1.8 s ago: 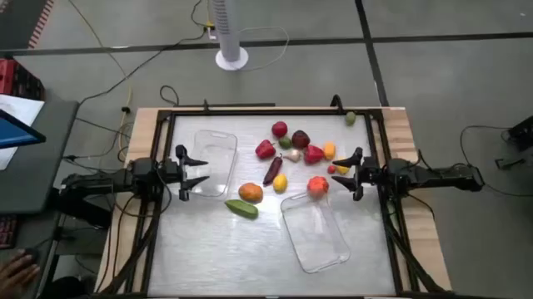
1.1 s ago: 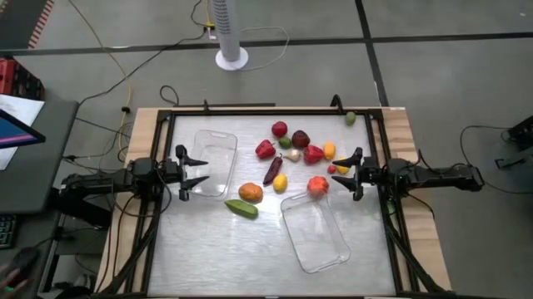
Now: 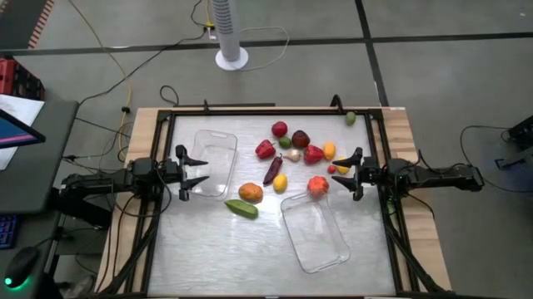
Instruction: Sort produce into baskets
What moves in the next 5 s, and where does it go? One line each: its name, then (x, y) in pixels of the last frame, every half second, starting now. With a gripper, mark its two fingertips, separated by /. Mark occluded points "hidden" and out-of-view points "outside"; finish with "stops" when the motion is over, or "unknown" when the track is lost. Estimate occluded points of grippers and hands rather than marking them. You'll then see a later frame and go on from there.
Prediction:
robot's left gripper: (208, 164)/(209, 176) (208, 164)/(209, 176) (208, 164)/(209, 176) (208, 164)/(209, 176) (208, 164)/(209, 176) (208, 164)/(209, 176) (205, 156)/(207, 164) (196, 146)/(196, 155) (207, 127)/(211, 140) (213, 127)/(217, 141) (211, 123)/(217, 139)
robot's right gripper: (331, 177)/(332, 163) (331, 176)/(332, 163) (331, 177)/(332, 163) (331, 176)/(332, 163) (331, 176)/(332, 163) (332, 174)/(333, 160) (335, 171)/(336, 156) (325, 162)/(329, 148) (294, 152)/(298, 137) (274, 156)/(276, 136) (262, 158)/(263, 139)

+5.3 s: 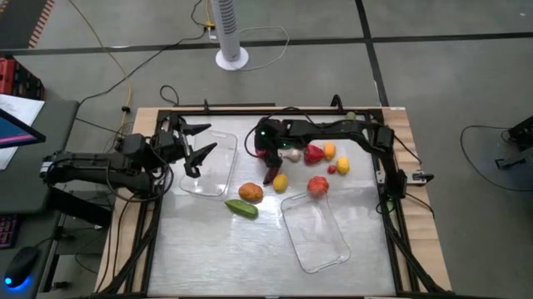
red bell pepper: (265, 149) (264, 149) (252, 152) (227, 163) (217, 173) (214, 181) stops
orange-brown potato: (251, 193) (251, 193) (251, 193) (251, 193) (251, 193) (251, 192) (251, 191) (249, 185) (239, 170) (219, 176) (199, 182)
robot's left gripper: (211, 125)/(216, 142) (207, 126)/(212, 143) (208, 128)/(213, 145) (207, 128)/(211, 146) (207, 129)/(212, 147) (207, 128)/(212, 146) (207, 127)/(212, 145) (207, 127)/(212, 145) (201, 138)/(202, 157) (192, 141)/(191, 160) (194, 136)/(194, 155)
robot's right gripper: (264, 156)/(264, 137) (267, 152)/(267, 136) (262, 151)/(262, 136) (221, 171)/(219, 153) (237, 169)/(236, 149) (249, 199)/(247, 180) (253, 197)/(251, 180) (253, 190)/(252, 177) (238, 170)/(237, 155) (223, 172)/(221, 151) (244, 207)/(239, 187)

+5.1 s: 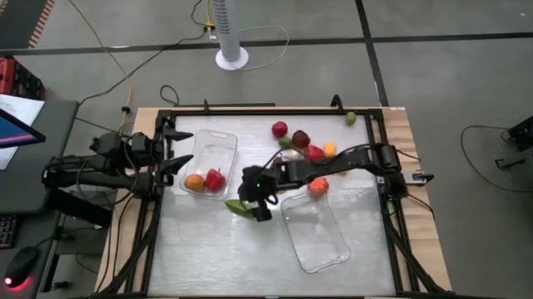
green cucumber: (242, 208) (244, 208) (247, 201) (241, 173) (217, 162) (218, 157) stops
purple eggplant: (273, 170) (273, 170) (273, 170) (273, 170) (273, 170) (273, 170) (273, 170) (273, 170) (269, 168) (236, 165) (227, 167)
robot's left gripper: (194, 135)/(195, 154) (199, 134)/(200, 153) (199, 133)/(201, 152) (199, 133)/(201, 151) (199, 132)/(201, 150) (200, 133)/(203, 151) (201, 133)/(203, 151) (200, 131)/(204, 149) (199, 128)/(203, 145) (191, 125)/(195, 143) (191, 125)/(195, 143)
robot's right gripper: (244, 212)/(239, 192) (247, 216)/(244, 197) (249, 210)/(247, 197) (241, 169)/(242, 157) (219, 168)/(218, 154) (243, 166)/(242, 149) (271, 184)/(265, 170) (269, 184)/(265, 172) (267, 173)/(266, 168) (229, 169)/(226, 162) (209, 168)/(205, 154)

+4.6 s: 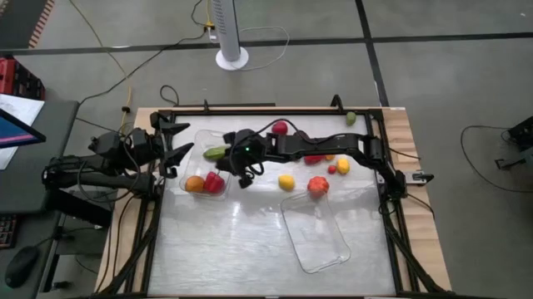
yellow lemon: (286, 182) (286, 182) (286, 182) (286, 182) (286, 182) (286, 182) (286, 181) hidden hidden hidden (316, 212)
robot's left gripper: (191, 125)/(195, 143) (191, 126)/(195, 143) (192, 126)/(196, 144) (195, 127)/(199, 145) (196, 127)/(200, 145) (196, 128)/(200, 145) (196, 128)/(200, 145) (197, 129)/(201, 146) (196, 129)/(199, 146) (207, 134)/(209, 152) (204, 127)/(208, 145)
robot's right gripper: (219, 168)/(217, 161) (214, 170)/(210, 153) (269, 173)/(267, 158) (285, 180)/(287, 165) (285, 182)/(292, 169) (286, 188)/(292, 174) (287, 185)/(290, 173) (292, 188)/(295, 175) (310, 212)/(312, 198) (317, 221)/(323, 201) (312, 186)/(316, 165)

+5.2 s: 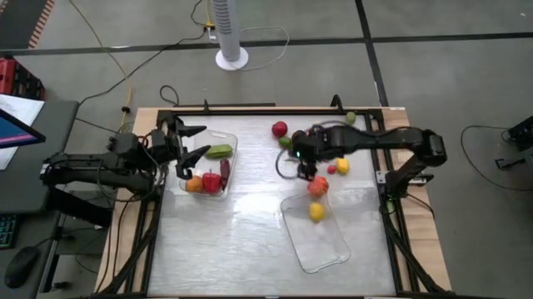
red bell pepper: hidden (313, 154) (313, 154) hidden hidden (231, 167) (216, 165) (206, 165) stops
dark red apple: (301, 140) hidden hidden hidden hidden (301, 140) (301, 140) (301, 140) (303, 139) (304, 138) (305, 152)
white garlic bulb: (294, 155) (294, 155) (294, 155) (291, 155) (287, 155) hidden hidden (286, 153) (285, 153) (283, 159) (281, 167)
robot's right gripper: (301, 164)/(308, 145) (309, 160)/(313, 141) (312, 162)/(315, 144) (310, 161)/(312, 148) (273, 172)/(273, 156) (227, 170)/(227, 153) (241, 167)/(240, 147) (279, 154)/(282, 136) (292, 139)/(301, 123) (293, 145)/(301, 131) (296, 150)/(302, 137)

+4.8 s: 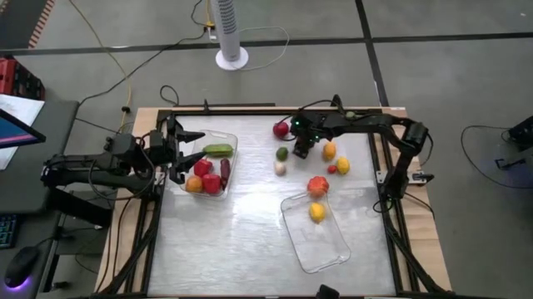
yellow lemon: (317, 213) (316, 213) (314, 213) (310, 213) (305, 213) (304, 212) stops
dark red apple: (305, 138) (304, 174) (304, 211) (310, 230) (318, 241) (319, 253) stops
green lime: (282, 154) (284, 153) (285, 152) (284, 152) (282, 152) (282, 153) (283, 153) hidden (308, 200) (325, 233) (331, 246)
robot's right gripper: (296, 146)/(303, 134) (294, 179)/(296, 163) (304, 225)/(304, 205) (299, 190)/(304, 169) (281, 155)/(289, 138) (276, 154)/(284, 138) (280, 151)/(286, 140) (289, 156)/(292, 147) (305, 206)/(304, 195) (314, 196)/(318, 180) (320, 159)/(329, 147)

